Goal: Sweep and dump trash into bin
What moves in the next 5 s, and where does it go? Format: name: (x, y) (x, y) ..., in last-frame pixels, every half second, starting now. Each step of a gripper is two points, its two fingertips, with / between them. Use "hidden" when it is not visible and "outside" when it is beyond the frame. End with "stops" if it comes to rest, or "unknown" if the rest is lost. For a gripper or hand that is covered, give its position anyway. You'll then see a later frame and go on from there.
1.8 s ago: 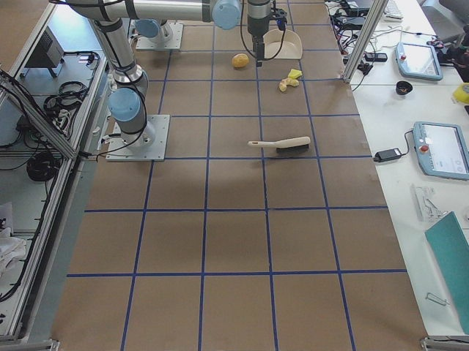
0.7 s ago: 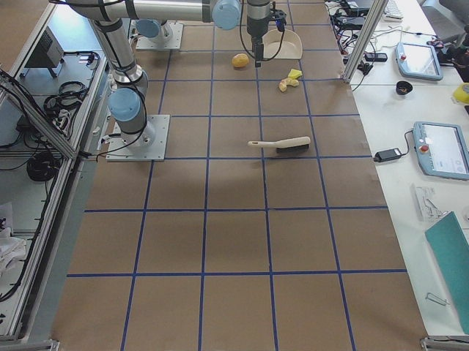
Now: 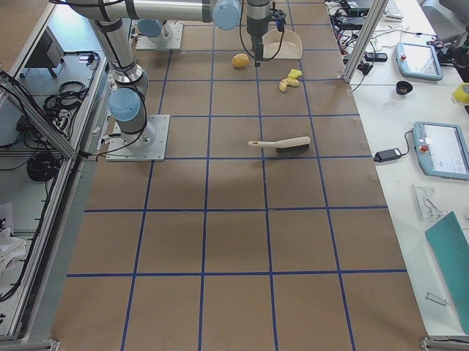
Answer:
robot's left gripper: outside outside outside/(271, 0) (270, 2)/(283, 4) (275, 8)/(287, 10) (279, 14)/(291, 14) (280, 16)/(292, 16) (279, 20)/(291, 19) (276, 23)/(287, 23) (279, 25)/(285, 25) (280, 24)/(286, 24)
robot's right gripper: (255, 53)/(257, 67) (253, 55)/(255, 69) (255, 72)/(258, 87) (253, 90)/(257, 106) (252, 104)/(255, 121) (253, 116)/(256, 132) (259, 125)/(263, 141) (262, 129)/(267, 145) (256, 135)/(260, 151) (255, 138)/(258, 152) (257, 141)/(260, 153)

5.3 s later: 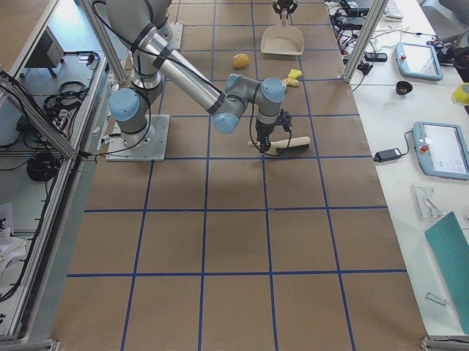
beige hand brush: (284, 144) (284, 143) (285, 142) (288, 131) (291, 120) (290, 110) (289, 101) (287, 93) (285, 82) (284, 72) (285, 66)
beige dustpan: (282, 39) (286, 43) (290, 46) (293, 50) (296, 53) (295, 54) (293, 55) stops
yellow sponge piece: (295, 74) (295, 74) (295, 74) (295, 74) (295, 74) (295, 74) (295, 74) (295, 74) (299, 71) (304, 69) hidden
curved bread piece: (288, 84) (288, 84) (288, 84) (288, 84) (288, 84) (288, 84) (288, 84) (289, 83) (290, 77) (292, 69) hidden
robot's left gripper: (281, 20)/(287, 20) (283, 18)/(289, 18) (289, 27)/(294, 27) (296, 32)/(302, 31) (294, 31)/(300, 31) (289, 33)/(295, 34) stops
robot's right gripper: (259, 142)/(262, 153) (259, 144)/(260, 152) (259, 144)/(260, 149) (261, 139)/(262, 144) (266, 120)/(266, 125) (267, 103)/(267, 107) (267, 93)/(267, 97) (265, 88)/(265, 92) (262, 80)/(262, 84) (263, 68)/(263, 72) (263, 57)/(262, 61)

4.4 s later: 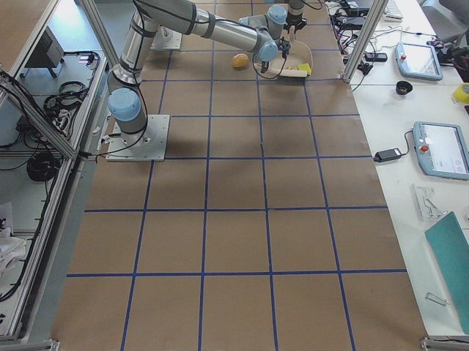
beige hand brush: (284, 73) (285, 66) (286, 60) (291, 57) (294, 61) (284, 70) (266, 72) (248, 74) (233, 75) (232, 66) (236, 55)
beige dustpan: (291, 56) (291, 56) (290, 56) (289, 52) (285, 40) (278, 26) (265, 30) (252, 33) (242, 37) (242, 41) (242, 45)
orange potato-like lump: (240, 61) (240, 61) (240, 61) (240, 61) (240, 61) (240, 61) (240, 61) (240, 61) (240, 61) (240, 59) (242, 49)
yellow sponge piece: (304, 69) hidden hidden hidden (295, 45) (288, 29) (275, 33) (263, 36) (254, 41) (254, 45) (254, 45)
curved bread piece: (292, 69) hidden hidden hidden (286, 51) hidden hidden hidden (243, 42) stops
robot's left gripper: (289, 34)/(294, 34) (289, 33)/(294, 33) (289, 34)/(294, 34) (288, 35)/(294, 35) (285, 23)/(290, 23) (275, 5)/(280, 6) (259, 5)/(264, 5) (244, 11)/(249, 11) (239, 18)/(244, 17) (240, 21)/(245, 20) (241, 24)/(246, 24)
robot's right gripper: (263, 70)/(263, 73) (263, 58)/(262, 62) (262, 52)/(262, 55) (269, 52)/(268, 56) (274, 56)/(274, 60) (260, 66)/(259, 70) (237, 67)/(237, 71) (223, 63)/(221, 67) (211, 67)/(210, 71) (210, 60)/(209, 63) (215, 48)/(215, 52)

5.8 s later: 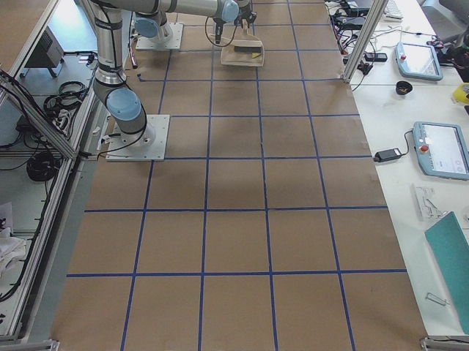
beige hand brush: (241, 45) (251, 52) (260, 58) (270, 74) (280, 99) (287, 119) (285, 129) (284, 138) (283, 146) stops
beige dustpan: (243, 49) (246, 34) (249, 19) hidden hidden hidden hidden hidden hidden hidden hidden
robot's left gripper: (244, 28)/(249, 28) (249, 24)/(255, 24) (253, 14)/(258, 15) outside outside outside outside outside outside outside outside
robot's right gripper: (218, 41)/(218, 44) (220, 40)/(220, 44) (231, 51)/(231, 54) (248, 70)/(248, 74) (258, 96)/(258, 101) (261, 117)/(261, 122) (263, 128)/(263, 133) (260, 139)/(260, 144) stops

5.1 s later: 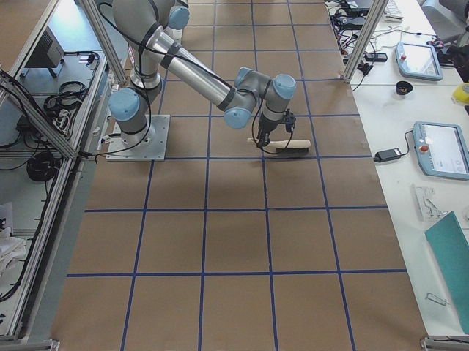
beige dustpan: hidden hidden hidden hidden hidden hidden hidden (295, 10) (299, 18) (302, 27) (291, 34)
robot's left gripper: outside outside outside outside outside outside outside outside (295, 2)/(301, 1) (296, 11)/(301, 10) (286, 19)/(291, 19)
robot's right gripper: (259, 140)/(259, 148) (259, 139)/(259, 149) (264, 136)/(264, 149) (269, 125)/(269, 141) (271, 97)/(271, 114) (270, 66)/(274, 82) (268, 61)/(271, 77) (262, 57)/(265, 73) stops

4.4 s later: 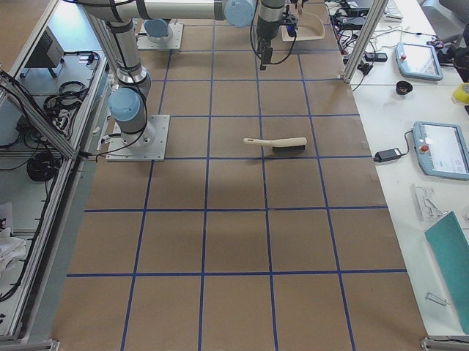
beige dustpan: (303, 26) (292, 33) (282, 40) stops
robot's left gripper: (296, 10)/(301, 9) (288, 18)/(293, 18) (281, 20)/(286, 20) (279, 19)/(284, 19) (277, 20)/(283, 20) (273, 18)/(286, 18) (275, 5)/(290, 5) outside outside outside outside

